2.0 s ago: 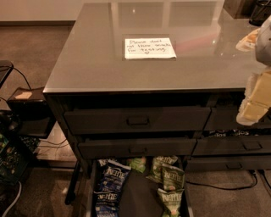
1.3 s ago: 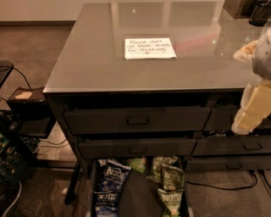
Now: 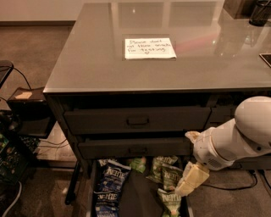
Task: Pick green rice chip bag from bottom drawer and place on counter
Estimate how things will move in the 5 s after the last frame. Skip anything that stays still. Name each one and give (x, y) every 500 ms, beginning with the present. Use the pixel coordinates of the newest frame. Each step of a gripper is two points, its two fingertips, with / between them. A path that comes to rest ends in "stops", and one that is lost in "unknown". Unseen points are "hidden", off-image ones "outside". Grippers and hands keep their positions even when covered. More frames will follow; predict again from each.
robot gripper: (185, 134)/(178, 194) (184, 139)/(178, 197) (176, 151)/(169, 204) (164, 160)/(156, 208) (159, 168)/(150, 212) (158, 169)/(149, 212) (158, 173)/(146, 211) (154, 174)/(142, 210) (152, 171)/(138, 205) (150, 166)/(135, 198) (149, 161)/(132, 191)

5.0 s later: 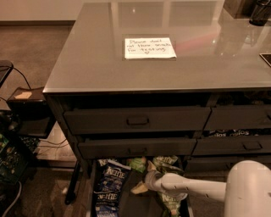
robot gripper: (149, 161)/(132, 191) (150, 159)/(132, 186) (152, 159)/(133, 185) (154, 159)/(135, 184) (153, 159)/(134, 182) (149, 159)/(132, 179) (149, 159)/(132, 177) (147, 159)/(134, 172) (145, 160)/(134, 170) (145, 160)/(135, 170) (146, 160)/(137, 169)

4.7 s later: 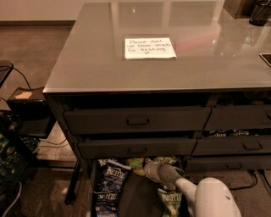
green rice chip bag: (135, 159) (139, 159) (141, 159) (142, 159) (144, 163) (146, 168) (146, 175) (146, 177) (145, 181) (140, 188) (127, 190)
dark green Kettle chip bag: (161, 168) (161, 168) (161, 168) (162, 168) (164, 168) (166, 169) (166, 170) (166, 170) (165, 171) (159, 171) (155, 170)
robot gripper: (145, 160)/(135, 170) (147, 161)/(138, 168) (149, 161)/(140, 167) (150, 162)/(141, 170) (152, 166)/(144, 175) (154, 172)/(146, 182) (155, 180)/(148, 192) (155, 181)/(148, 193) (155, 185)/(149, 198) (151, 188)/(146, 206) (138, 187)/(135, 208)

